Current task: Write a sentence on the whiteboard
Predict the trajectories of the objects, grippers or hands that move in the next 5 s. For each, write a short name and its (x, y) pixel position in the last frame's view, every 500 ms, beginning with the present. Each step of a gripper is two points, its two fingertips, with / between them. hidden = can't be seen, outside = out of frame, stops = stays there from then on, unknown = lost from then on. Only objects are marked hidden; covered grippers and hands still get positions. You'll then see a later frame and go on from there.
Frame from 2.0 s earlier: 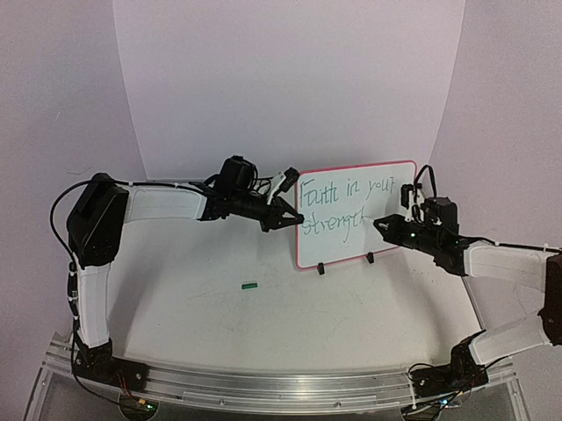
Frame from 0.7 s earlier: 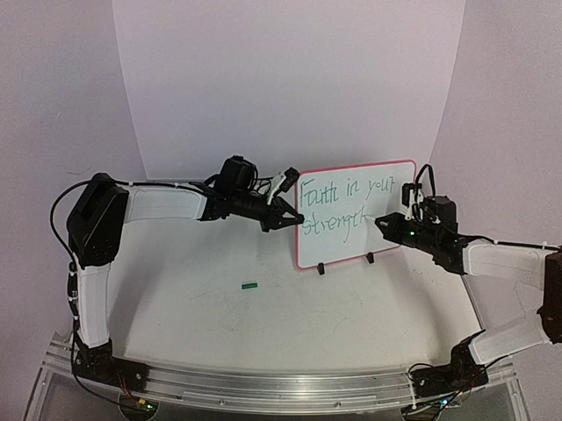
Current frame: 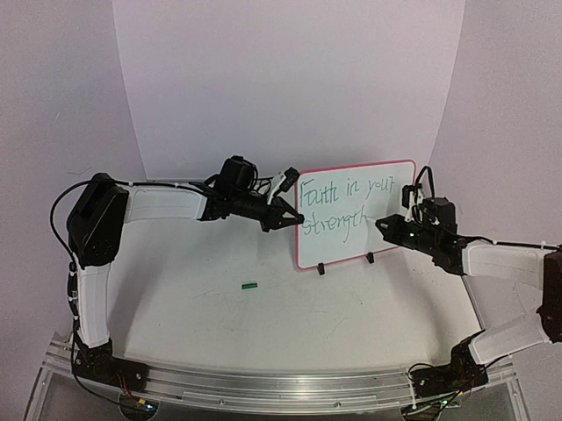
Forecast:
white marker: (382, 225) (382, 232) (388, 227) (388, 232) (390, 233) (398, 228) (405, 222) (411, 218) (409, 218) (399, 226) (389, 236)
left gripper: (304, 220)/(303, 217) (304, 220)/(303, 217) (305, 221)/(304, 218) (305, 221)/(304, 218) (304, 222)/(303, 219) (302, 226)/(301, 222) (299, 230)/(299, 225) (295, 244)/(296, 238) (287, 261)/(288, 255) (276, 252)/(277, 246) (266, 259)/(266, 253)
right gripper: (376, 225)/(378, 221) (375, 232)/(377, 227) (382, 227)/(384, 223) (381, 233)/(383, 229) (383, 234)/(385, 230) (391, 229)/(392, 224) (398, 223)/(400, 218) (404, 219)/(406, 214) (402, 219)/(404, 214) (392, 226)/(394, 222) (381, 237)/(383, 232)

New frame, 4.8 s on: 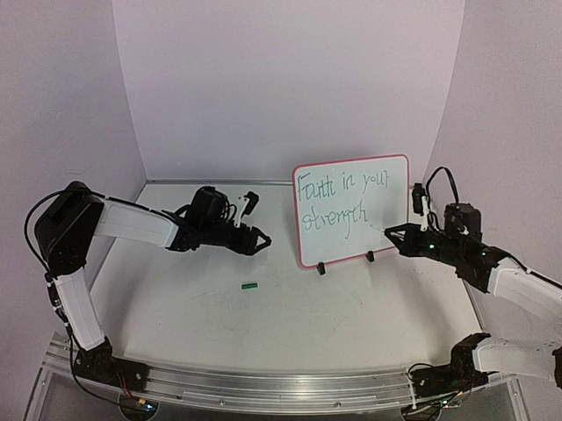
white marker: (391, 233) (386, 240) (384, 245) (385, 247) (385, 247) (395, 229) (378, 230) (351, 253) (334, 269) (327, 270) (323, 272)
green marker cap: (249, 286) hidden hidden hidden hidden (256, 282) (270, 274) (283, 276) (288, 282) stops
left gripper: (270, 245)/(270, 239) (261, 276)/(262, 270) (256, 295)/(258, 286) (252, 298)/(258, 284) (252, 295)/(261, 284) (255, 288)/(261, 281) (267, 279)/(269, 274) (277, 282)/(277, 277) (281, 288)/(282, 283) stops
right gripper: (384, 233)/(385, 229) (379, 240)/(380, 236) (377, 246)/(378, 242) (378, 249)/(378, 245) (378, 249)/(379, 245) (388, 229)/(389, 225) (373, 231)/(373, 226) (347, 256)/(347, 251) (331, 271)/(331, 266) (325, 274)/(323, 268) (321, 275)/(321, 270)

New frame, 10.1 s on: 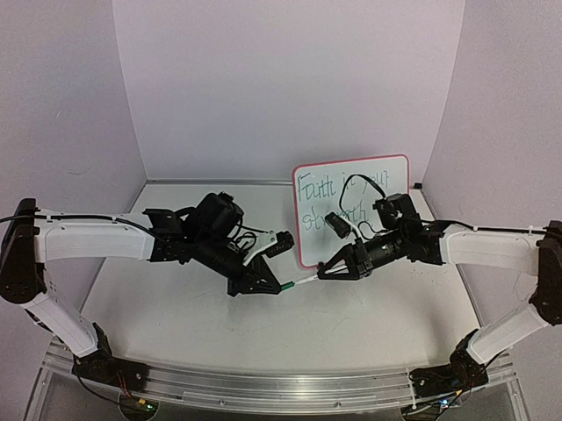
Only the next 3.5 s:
white marker: (320, 275) (317, 277) (312, 278) (305, 283) (296, 287) (292, 286) (335, 278) (343, 293)
green marker cap: (287, 286) (286, 287) (286, 288) (283, 292) (275, 297) (270, 296) (317, 283) (323, 289)
left gripper: (279, 293)/(281, 288) (279, 294)/(281, 289) (280, 295)/(282, 289) (276, 299)/(278, 294) (267, 304)/(270, 299) (264, 302)/(267, 296) (244, 237)/(244, 230) (205, 218)/(205, 212)
right gripper: (319, 279)/(317, 274) (316, 281)/(314, 275) (310, 282)/(309, 276) (299, 288)/(298, 282) (291, 292)/(289, 287) (286, 291)/(284, 286) (332, 282)/(331, 276) (387, 275)/(364, 268)

